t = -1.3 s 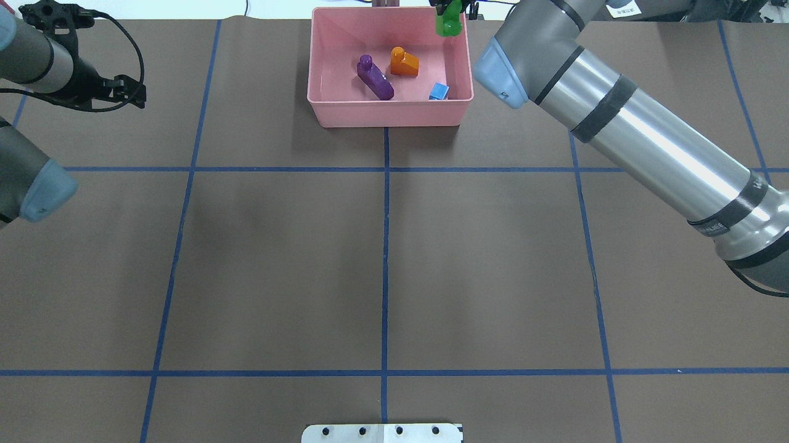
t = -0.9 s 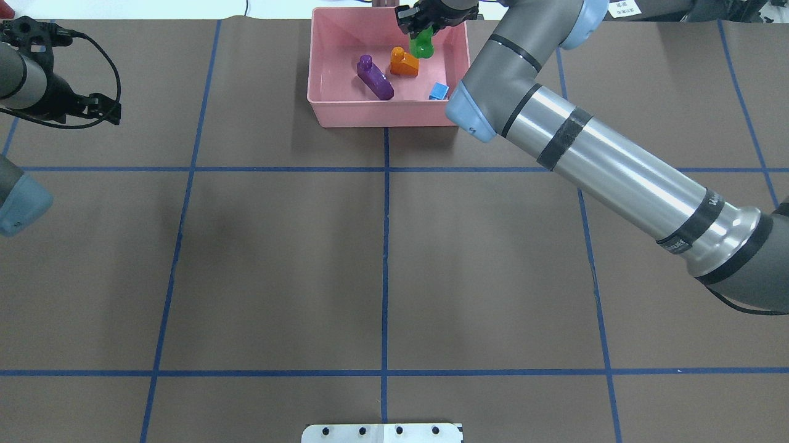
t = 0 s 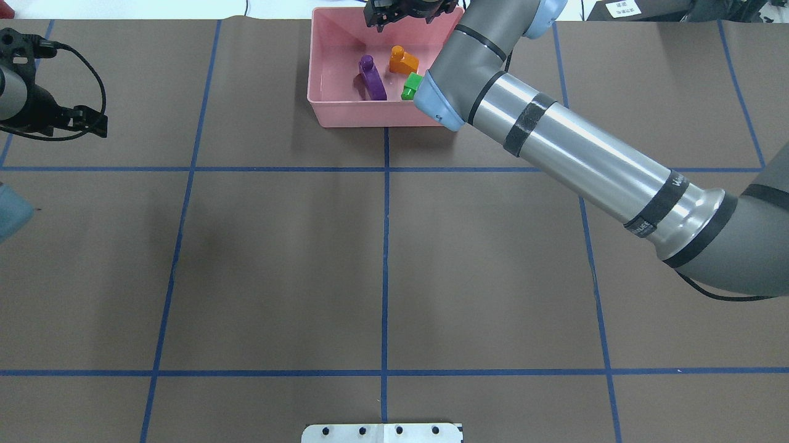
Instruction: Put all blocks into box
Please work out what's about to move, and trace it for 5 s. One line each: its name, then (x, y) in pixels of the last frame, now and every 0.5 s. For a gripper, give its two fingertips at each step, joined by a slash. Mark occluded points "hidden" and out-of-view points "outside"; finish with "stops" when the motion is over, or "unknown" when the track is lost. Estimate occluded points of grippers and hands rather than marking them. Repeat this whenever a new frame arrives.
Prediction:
robot's left gripper: (56, 132)/(105, 134) (45, 134)/(95, 138) outside/(29, 138) outside outside outside outside outside outside outside outside
robot's right gripper: (383, 28)/(425, 20) (443, 27)/(493, 18) (568, 64)/(619, 51) (669, 73)/(719, 75) (736, 110)/(782, 112) outside outside outside outside outside outside

